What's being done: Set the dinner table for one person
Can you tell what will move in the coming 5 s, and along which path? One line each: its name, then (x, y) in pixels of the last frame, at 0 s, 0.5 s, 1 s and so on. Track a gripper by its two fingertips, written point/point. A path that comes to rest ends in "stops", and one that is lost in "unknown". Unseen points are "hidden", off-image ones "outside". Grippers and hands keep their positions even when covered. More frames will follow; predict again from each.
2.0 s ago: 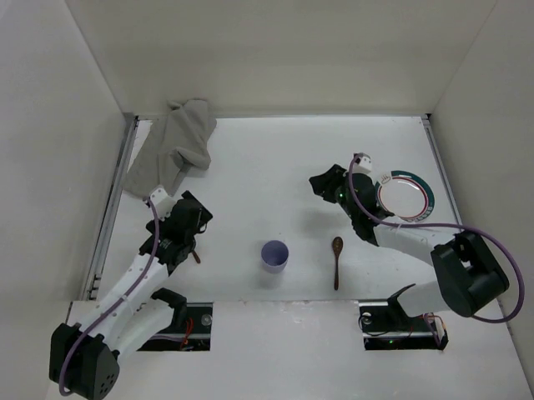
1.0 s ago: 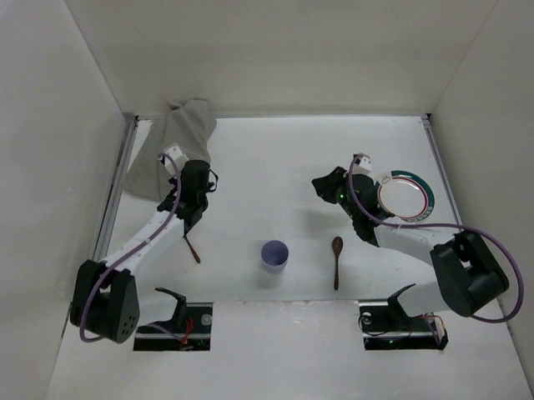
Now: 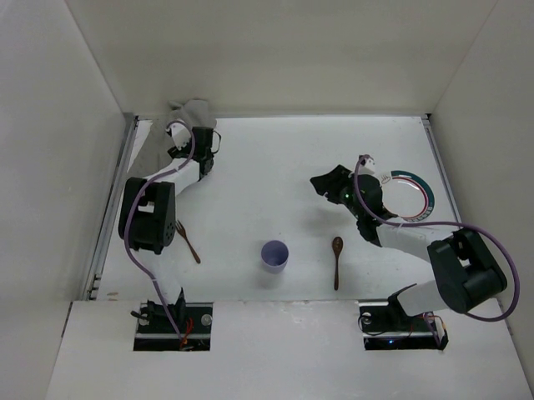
grey cloth placemat: (171, 149) (179, 149) (226, 151) (250, 160) (255, 162) (255, 162) (259, 164) (275, 172) (282, 182) (288, 187) (290, 188)
robot's left gripper: (187, 165)/(200, 156) (208, 160)/(211, 158) (282, 154)/(285, 154) (301, 184)/(316, 185) (230, 208)/(247, 200) (204, 219)/(215, 208) (210, 210)/(213, 206) (218, 215)/(220, 213) (226, 225)/(228, 223) (219, 228)/(224, 224) (210, 228)/(221, 220)
robot's right gripper: (312, 178)/(322, 183) (312, 178)/(321, 183) (320, 179)/(328, 184) (331, 180)/(344, 190) (324, 183)/(335, 193) (325, 187)/(327, 189) (329, 191)/(329, 191) (342, 210)/(342, 210) (352, 219)/(352, 219) (361, 222)/(364, 225) (364, 221)/(373, 231)

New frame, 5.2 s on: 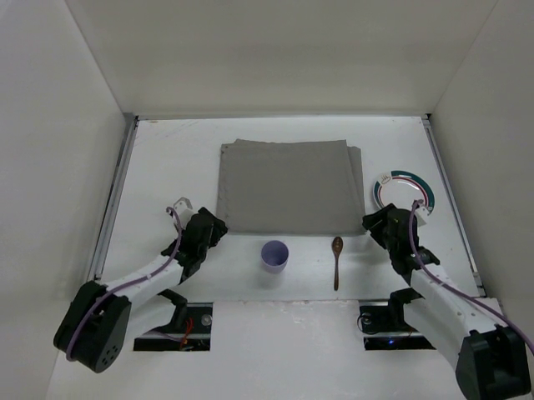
green-rimmed white plate: (404, 197) (404, 197) (404, 197) (404, 197) (404, 197) (404, 197) (404, 197) (402, 192) (351, 175) (283, 182) (274, 188)
robot's left gripper: (210, 231)/(222, 222) (213, 221)/(215, 220) (196, 227)/(205, 218) (210, 225)/(222, 218) (206, 227)/(213, 222) (206, 228)/(208, 226) (194, 233)/(207, 221) (207, 220)/(224, 210) (218, 210)/(234, 203) stops
robot's right gripper: (365, 217)/(375, 227) (383, 205)/(393, 219) (404, 208)/(411, 224) (403, 213)/(408, 226) (377, 212)/(385, 224) (387, 210)/(395, 224) (394, 212)/(400, 227) (404, 212)/(404, 212) (369, 179)/(369, 179) (300, 199)/(300, 199) (295, 202)/(296, 204)

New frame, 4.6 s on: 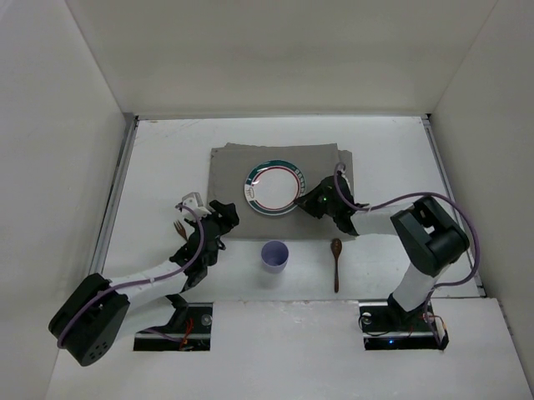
purple cup: (275, 256) (275, 256) (275, 256) (274, 256) (273, 256) (273, 251) (300, 196) (321, 153) (324, 155) stops
robot's left gripper: (217, 211)/(232, 203) (217, 212)/(232, 204) (223, 212)/(230, 209) (227, 211)/(234, 208) stops
robot's right gripper: (296, 200)/(296, 200) (295, 201)/(299, 205) (306, 203)/(311, 205) (271, 245)/(285, 238) (276, 247)/(289, 240) (279, 247)/(283, 246) (319, 174)/(319, 174) (339, 154)/(339, 154) (337, 153)/(337, 153) (334, 155)/(342, 156) (339, 151)/(355, 155)

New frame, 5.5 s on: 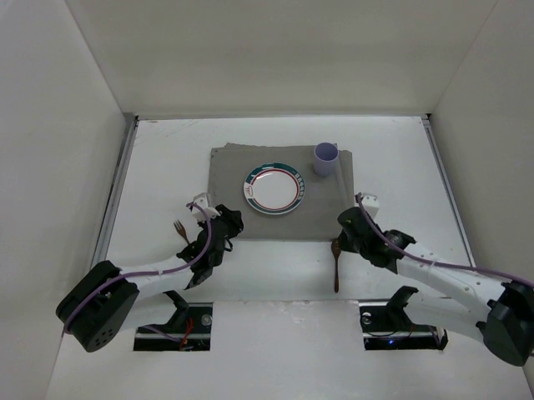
wooden spoon: (336, 264) (337, 265) (334, 265) (332, 235) (328, 209) (323, 203) stops
robot's left gripper: (230, 215)/(238, 211) (230, 214)/(239, 211) (230, 214)/(239, 210) (230, 214)/(239, 211) (231, 215)/(240, 211) (229, 216)/(238, 212) (229, 216)/(238, 212) (228, 212)/(237, 209) (191, 225)/(198, 221) (180, 245)/(188, 239) (185, 242)/(189, 239)
robot's right gripper: (339, 238)/(340, 238) (337, 261)/(342, 262) (333, 266)/(335, 266) (329, 253)/(329, 253) (327, 199)/(327, 199) (323, 204)/(323, 204) (321, 204)/(324, 204) (322, 187)/(334, 188) (325, 202)/(325, 202) (320, 201)/(321, 201) (312, 206)/(314, 206)

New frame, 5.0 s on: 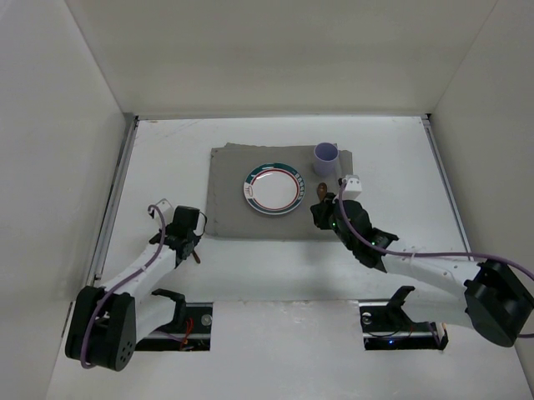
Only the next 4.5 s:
wooden fork: (187, 241) (197, 227) (218, 203) (232, 201) stops
robot's left gripper: (185, 242)/(189, 239) (186, 230)/(189, 229) (224, 196)/(227, 195) (232, 198)/(235, 198) (230, 205)/(232, 206) (228, 204)/(231, 204) (222, 202)/(235, 204) (206, 195)/(239, 192) (169, 230)/(196, 212) (167, 244)/(192, 223)
robot's right gripper: (312, 206)/(314, 206) (313, 205)/(316, 205) (316, 201)/(319, 202) (319, 199)/(322, 200) (321, 199)/(325, 199) (322, 199)/(325, 199) (321, 198)/(328, 199) (326, 196)/(334, 198) (371, 192)/(378, 198) (376, 197)/(385, 206)

